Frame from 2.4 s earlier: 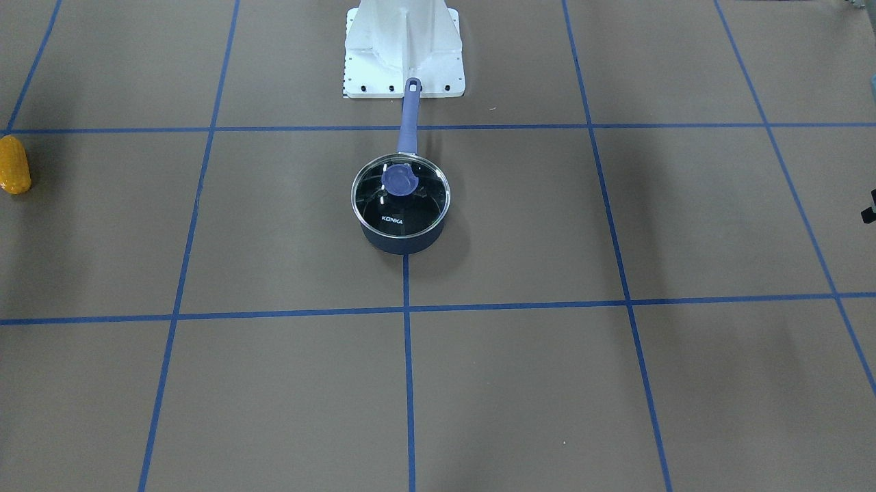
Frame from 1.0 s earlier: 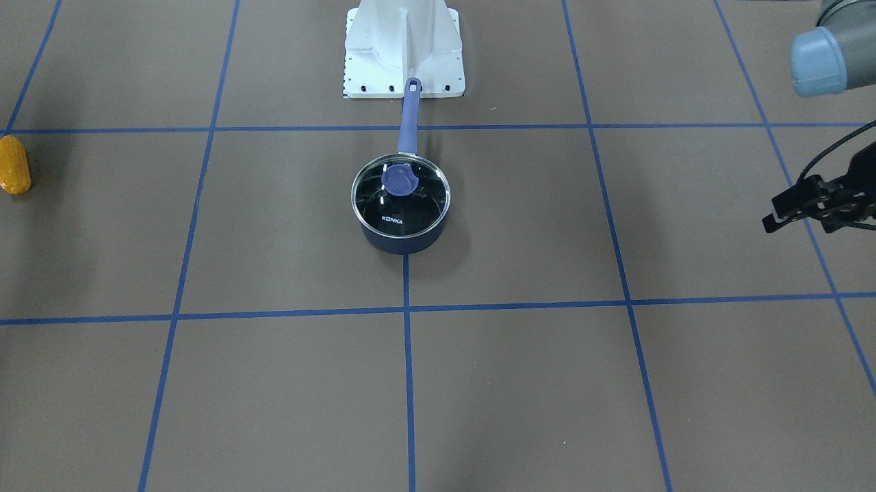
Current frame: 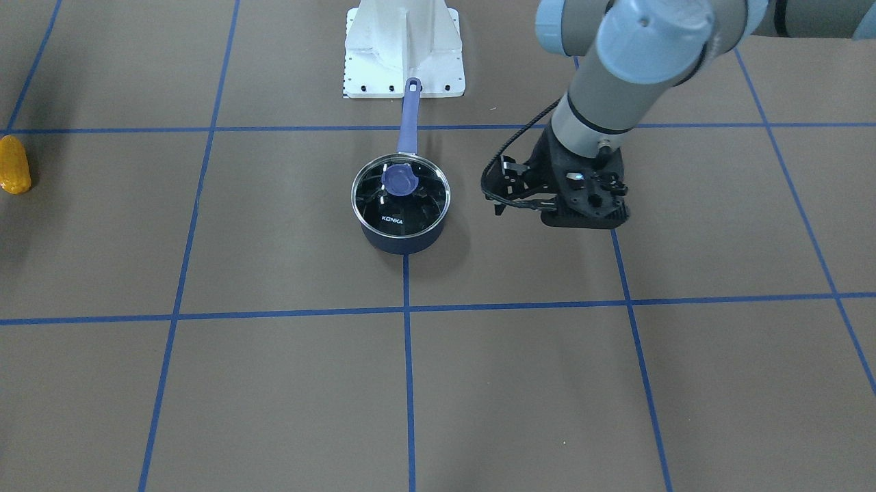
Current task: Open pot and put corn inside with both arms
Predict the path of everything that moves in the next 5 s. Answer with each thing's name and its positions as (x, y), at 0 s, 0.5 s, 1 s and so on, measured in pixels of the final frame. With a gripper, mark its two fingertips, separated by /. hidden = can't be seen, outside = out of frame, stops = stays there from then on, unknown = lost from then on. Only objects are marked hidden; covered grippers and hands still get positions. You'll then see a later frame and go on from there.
yellow corn cob: (12, 165) (12, 165) (12, 165) (12, 165) (12, 165) (12, 165) (12, 165) (13, 169) (17, 174) (25, 180) (32, 185)
robot's left gripper: (558, 215)/(499, 211) (479, 200)/(420, 194) (453, 189)/(397, 182) (434, 178)/(381, 170) (428, 182)/(376, 175) (427, 182)/(375, 174) (427, 181)/(376, 174) (428, 181)/(376, 173) (429, 182)/(378, 174) (431, 184)/(380, 176) (428, 192)/(378, 183)
robot's right gripper: outside outside (6, 161)/outside (19, 161)/outside (23, 162)/outside (32, 159)/outside (25, 157)/outside (22, 160)/outside (23, 164)/(3, 173) (32, 171)/(13, 180) (41, 176)/(22, 185)

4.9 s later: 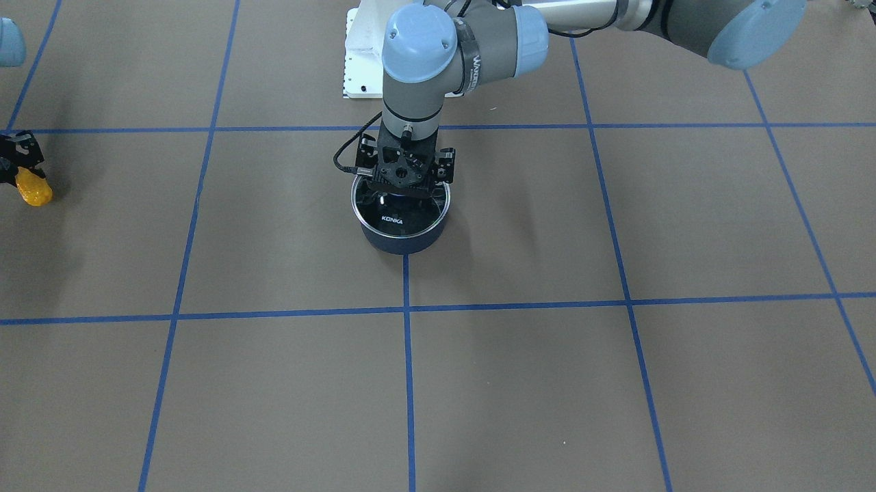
yellow corn cob: (31, 184) (35, 188) (40, 192) (54, 202) (125, 207) (197, 212) (279, 205) (370, 187) (403, 186) (406, 195) (408, 203)
glass lid with blue knob: (401, 195) (403, 196) (406, 196) (412, 193) (443, 206) (474, 219) (526, 234) (596, 251) (640, 254) (672, 249) (703, 244)
robot's left gripper: (429, 190)/(378, 182) (425, 193)/(381, 185) (422, 192)/(387, 186) (429, 186)/(394, 179) (438, 190)/(402, 184) (478, 207)/(442, 200) (546, 232)/(509, 222) (616, 250)/(578, 239) (677, 258)/(640, 246) (696, 256)/(659, 245) (731, 246)/(696, 235)
robot's right gripper: (40, 175)/(21, 185) (44, 178)/(25, 188) (50, 181)/(31, 191) (66, 191)/(47, 202) (96, 207)/(77, 219) (181, 207)/(160, 220) (296, 182)/(276, 193) (384, 168)/(365, 177) (416, 167)/(397, 176) (427, 158)/(385, 178) (424, 169)/(376, 193)

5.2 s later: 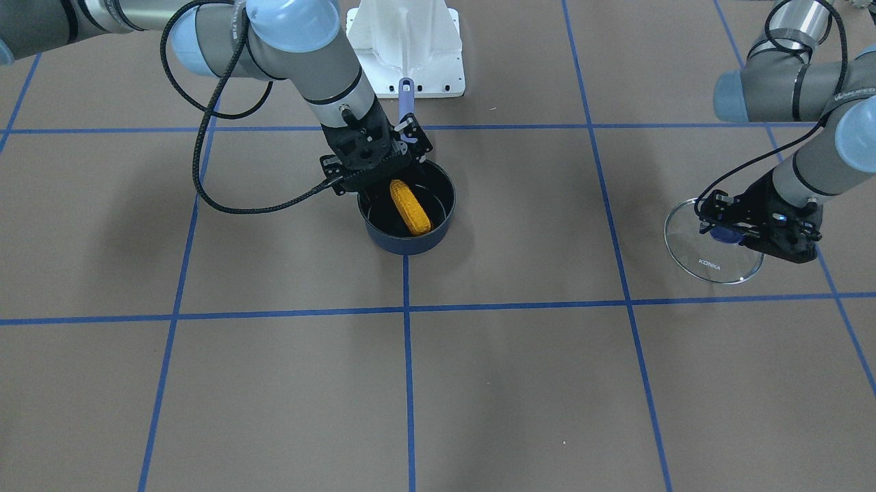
robot's left gripper: (737, 241)/(702, 231) (741, 239)/(707, 230) (729, 237)/(697, 227) (728, 242)/(696, 232) (727, 246)/(696, 236) (731, 248)/(693, 235) (743, 248)/(697, 232) (803, 256)/(752, 239) (855, 250)/(801, 232) outside/(837, 228) outside/(848, 228)
robot's right gripper: (419, 174)/(370, 198) (411, 181)/(361, 206) (408, 182)/(358, 207) (406, 183)/(356, 208) (405, 183)/(355, 209) (404, 185)/(355, 210) (385, 197)/(334, 221) (294, 234)/(239, 257) (193, 259)/(134, 275) (60, 254)/outside outside

